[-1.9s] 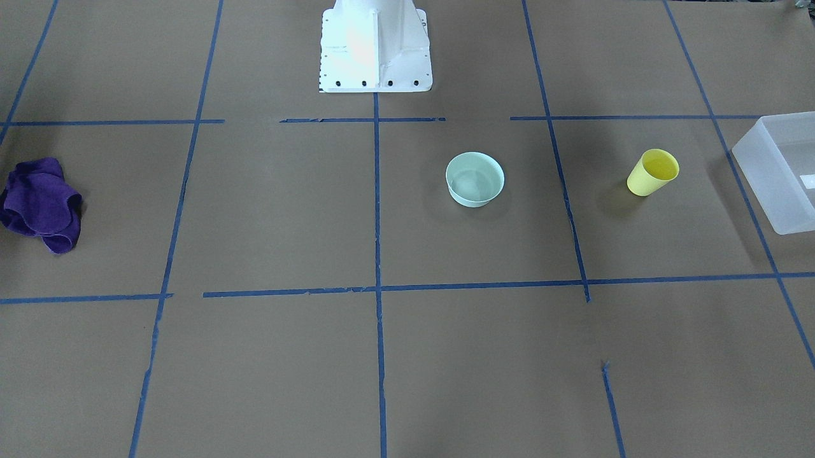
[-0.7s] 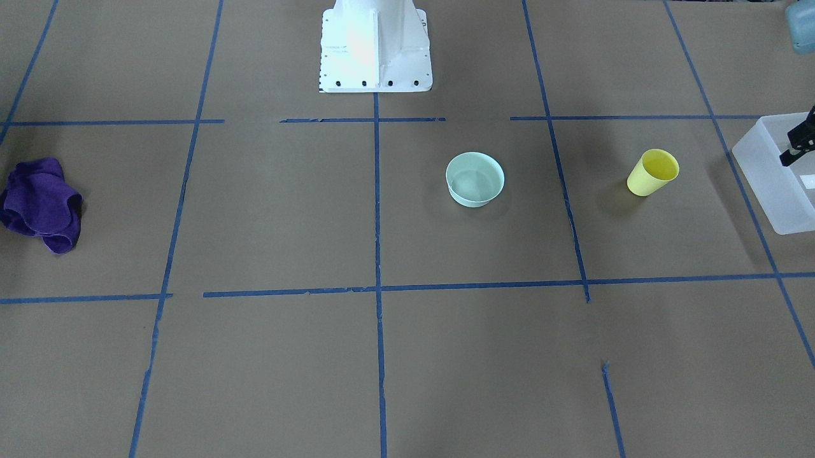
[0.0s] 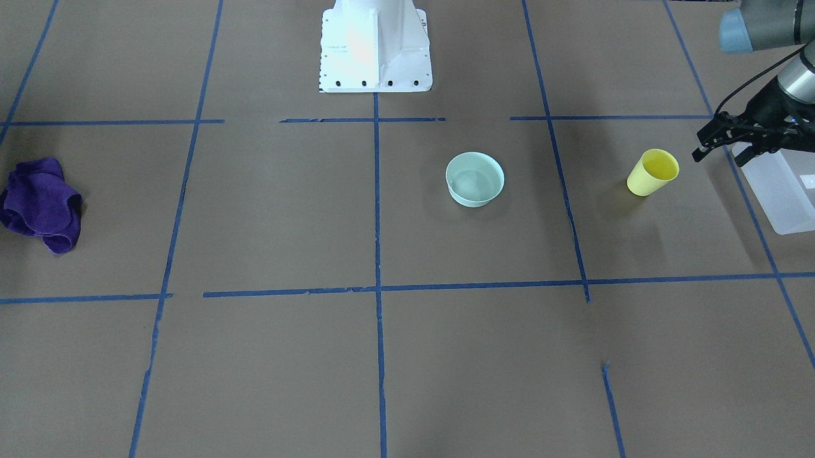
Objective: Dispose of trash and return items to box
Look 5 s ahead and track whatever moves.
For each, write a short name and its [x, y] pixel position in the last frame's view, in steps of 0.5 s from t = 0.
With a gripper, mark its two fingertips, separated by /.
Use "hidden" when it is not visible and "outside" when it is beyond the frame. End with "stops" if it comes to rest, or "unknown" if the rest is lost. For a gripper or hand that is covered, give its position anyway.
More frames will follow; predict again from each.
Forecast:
yellow cup: [652, 172] [652, 172] [651, 173] [651, 174] [653, 166] [656, 154] [698, 157] [749, 163] [783, 168] hidden hidden
robot's left gripper: [728, 164]/[688, 159] [700, 169]/[663, 166] [689, 173]/[654, 171] [670, 178]/[658, 177] [662, 171]/[661, 171] [670, 157]/[669, 157] [737, 167]/[735, 167] [792, 171]/[790, 171] outside outside outside
robot's right gripper: outside outside outside outside outside outside [8, 200]/outside [40, 188]/outside [48, 188]/[7, 198] [37, 193]/[31, 195] [37, 188]/[36, 189]

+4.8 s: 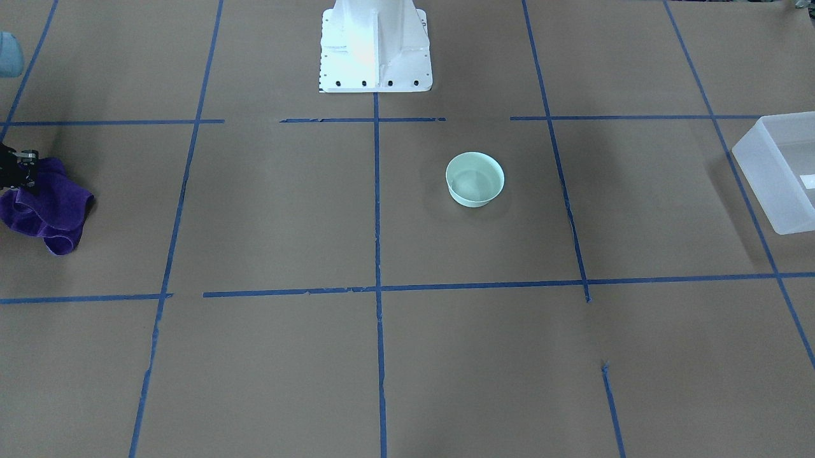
purple cloth: [46, 205] [39, 188] [31, 172] hidden hidden hidden hidden hidden hidden hidden hidden
robot's left gripper: outside outside outside outside outside outside outside outside outside outside [786, 194]/[732, 186]
robot's right gripper: [37, 191]/[36, 191] [31, 172]/[29, 173] outside outside outside outside outside outside outside outside outside

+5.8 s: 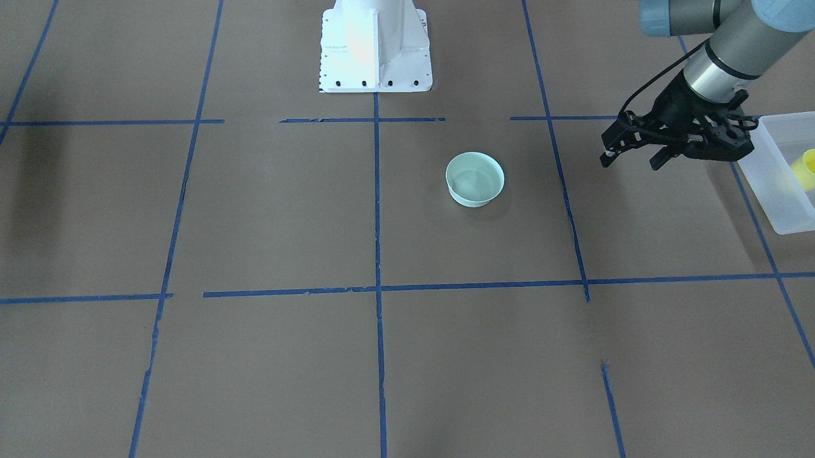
pale green bowl: [475, 179] [475, 179] [475, 179] [475, 179] [474, 180] [486, 183] [530, 192] [574, 200] hidden hidden hidden
robot's left gripper: [651, 167]/[605, 164] [602, 163]/[559, 161] [560, 163]/[519, 164] [524, 176]/[485, 179] [505, 180]/[486, 182] [496, 175]/[495, 175] [538, 181]/[537, 181] [609, 200]/[607, 200] [724, 211]/[722, 211] outside outside

